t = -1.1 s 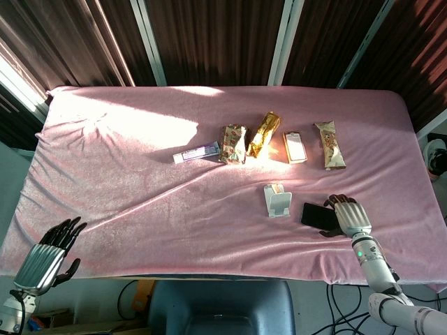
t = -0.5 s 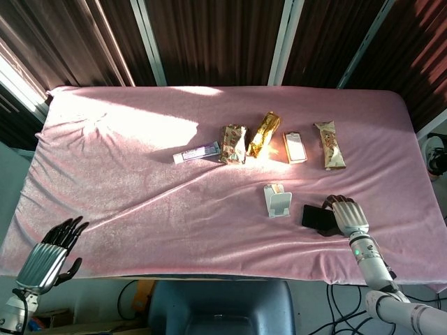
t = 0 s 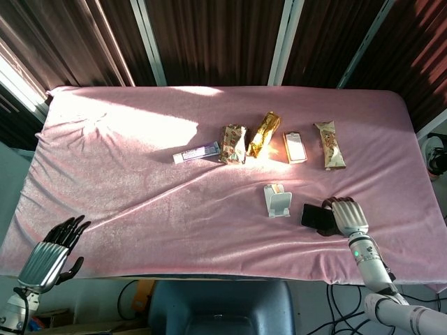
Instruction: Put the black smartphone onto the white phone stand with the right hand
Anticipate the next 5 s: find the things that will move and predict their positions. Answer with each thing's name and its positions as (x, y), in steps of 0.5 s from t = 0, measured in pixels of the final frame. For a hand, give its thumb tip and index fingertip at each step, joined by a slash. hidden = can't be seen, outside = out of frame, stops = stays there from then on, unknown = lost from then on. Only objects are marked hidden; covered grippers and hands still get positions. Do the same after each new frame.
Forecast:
black smartphone: (328, 221) (324, 219) (320, 212) (310, 195) (282, 189) (290, 191) (287, 196) (285, 199) (284, 197) stops
left hand: (82, 257)/(91, 222) (80, 257)/(88, 221) (79, 257)/(86, 221) (79, 256)/(87, 220) (82, 255)/(90, 220) (85, 258)/(95, 223) (88, 260)/(98, 225) stops
right hand: (316, 231)/(322, 207) (312, 230)/(317, 205) (309, 223)/(311, 198) (307, 208)/(300, 185) (291, 195)/(282, 191) (301, 197)/(290, 193) (300, 201)/(287, 198) (297, 203)/(285, 200) (295, 202)/(282, 198) (295, 201)/(279, 196) (296, 201)/(270, 194)

